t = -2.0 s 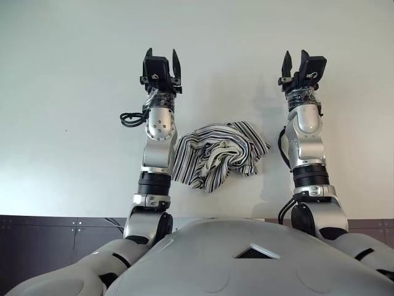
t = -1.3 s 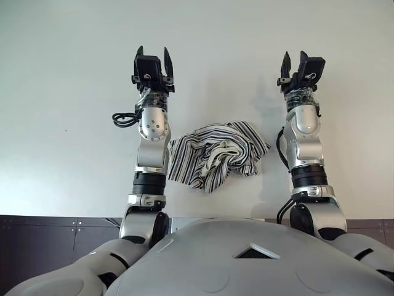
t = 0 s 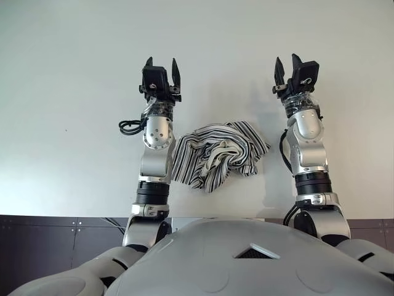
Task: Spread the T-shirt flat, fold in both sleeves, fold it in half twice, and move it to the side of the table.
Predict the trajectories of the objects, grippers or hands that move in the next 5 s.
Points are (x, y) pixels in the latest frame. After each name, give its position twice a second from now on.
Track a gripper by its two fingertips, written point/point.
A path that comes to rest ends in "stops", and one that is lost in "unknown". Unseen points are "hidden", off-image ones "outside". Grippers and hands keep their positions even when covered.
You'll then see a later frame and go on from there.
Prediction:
black and white striped T-shirt: (218, 154) (218, 154) (219, 151) (227, 141) (226, 142) (224, 146) (227, 129) (222, 126) (217, 123) stops
left gripper: (151, 56)/(174, 57) (181, 94)/(200, 110) (195, 155)/(205, 174) (181, 158)/(189, 178) (177, 164)/(183, 184) (190, 171)/(194, 192) (175, 125)/(183, 143) (174, 138)/(179, 157) (174, 150)/(177, 168) (180, 154)/(180, 167) (186, 159)/(183, 167)
right gripper: (278, 57)/(293, 54) (262, 123)/(268, 107) (262, 151)/(264, 138) (282, 123)/(286, 109) (252, 170)/(254, 155) (235, 188)/(239, 170) (274, 147)/(275, 133) (270, 146)/(273, 133) (265, 146)/(271, 132) (262, 144)/(267, 129) (259, 142)/(264, 126)

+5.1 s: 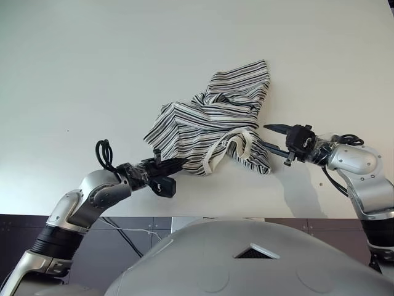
black and white striped T-shirt: (217, 123) (225, 114) (225, 113) (226, 105) (228, 59) (227, 6) (230, 14) (230, 86) (226, 125) (228, 133) (231, 137)
left gripper: (188, 160)/(184, 166) (179, 119)/(176, 128) (175, 112)/(172, 121) (171, 91)/(169, 100) (162, 20)/(163, 28) outside outside (177, 98)/(173, 107) (183, 175)/(178, 186) (176, 182)/(174, 194) (174, 168)/(173, 180)
right gripper: (259, 142)/(263, 126) (253, 168)/(256, 152) (257, 162)/(260, 149) (270, 129)/(272, 123) (286, 36)/(289, 28) outside outside (302, 93)/(300, 87) (289, 178)/(283, 167) (290, 186)/(286, 173) (298, 169)/(297, 157)

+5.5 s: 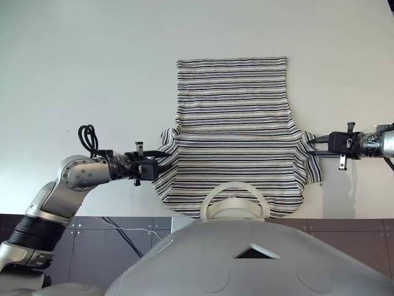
black and white striped T-shirt: (234, 141) (233, 140) (229, 135) (220, 127) (217, 125) (217, 125) (217, 125) (218, 125) (222, 125) stops
left gripper: (172, 154)/(173, 166) (186, 127)/(188, 139) (202, 91)/(205, 102) (178, 64)/(183, 77) (144, 75)/(153, 86) (126, 138)/(136, 140) (129, 152)/(136, 151) (134, 145)/(138, 145) (161, 141)/(166, 142) (185, 160)/(187, 163) (182, 158)/(185, 163)
right gripper: (306, 152)/(307, 142) (303, 144)/(304, 133) (296, 131)/(297, 120) (297, 129)/(299, 119) (324, 104)/(330, 96) (359, 64)/(372, 59) (362, 52)/(375, 49) (357, 55)/(370, 52) (351, 58)/(363, 55) (340, 56)/(352, 53) (317, 73)/(327, 68)

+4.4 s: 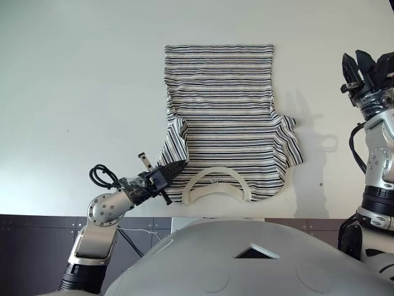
left gripper: (186, 160)/(188, 163) (183, 159)/(186, 163) (179, 157)/(183, 164) (177, 155)/(182, 164) (178, 152)/(182, 162) (184, 139)/(188, 149) (187, 153)/(191, 161) (187, 162)/(192, 169) (188, 161)/(192, 169) stops
right gripper: (344, 53)/(357, 50) (322, 70)/(332, 65) (300, 86)/(308, 80) (279, 100)/(285, 92) (267, 103)/(272, 96) (265, 102)/(270, 94) (288, 135)/(293, 128) (300, 151)/(305, 145) (302, 148)/(305, 143) (303, 146)/(305, 142) (306, 141)/(308, 137)

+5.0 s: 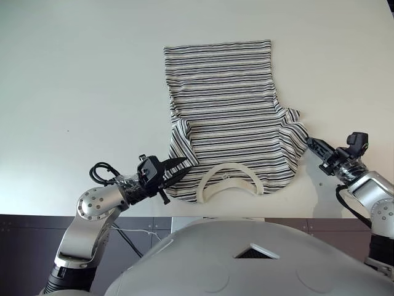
left gripper: (187, 158)/(192, 166) (186, 157)/(191, 165) (182, 155)/(187, 164) (178, 152)/(182, 162) (171, 148)/(175, 158) (158, 171)/(159, 184) (169, 173)/(166, 191) (175, 180)/(171, 190) (172, 180)/(166, 187) stops
right gripper: (306, 141)/(308, 137) (300, 136)/(302, 131) (297, 142)/(299, 137) (295, 148)/(297, 143) (286, 164)/(288, 158) (299, 151)/(303, 146) (300, 145)/(303, 140) (299, 150)/(302, 144) (300, 185)/(302, 171) (292, 173)/(291, 160) (292, 179)/(291, 166)

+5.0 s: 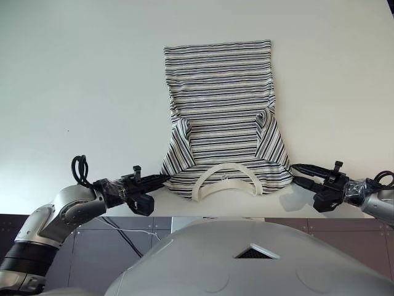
black and white striped T-shirt: (223, 122) (223, 122) (224, 123) (227, 126) (233, 133) (233, 104) (231, 97) (229, 95) (234, 97) (233, 103) (228, 112)
left gripper: (171, 177)/(166, 185) (170, 176)/(164, 184) (169, 175)/(164, 183) (172, 172)/(165, 181) (167, 162)/(161, 171) (171, 74)/(167, 83) (179, 73)/(177, 81) (172, 67)/(169, 75) (196, 92)/(197, 106) (202, 90)/(203, 107) (197, 70)/(197, 88)
right gripper: (292, 179)/(291, 166) (290, 180)/(287, 166) (291, 180)/(286, 166) (300, 182)/(293, 172) (313, 172)/(309, 163) (302, 83)/(305, 73) (285, 80)/(289, 72) (279, 76)/(278, 72) (276, 83)/(278, 63) (267, 89)/(270, 63) (253, 94)/(257, 68)

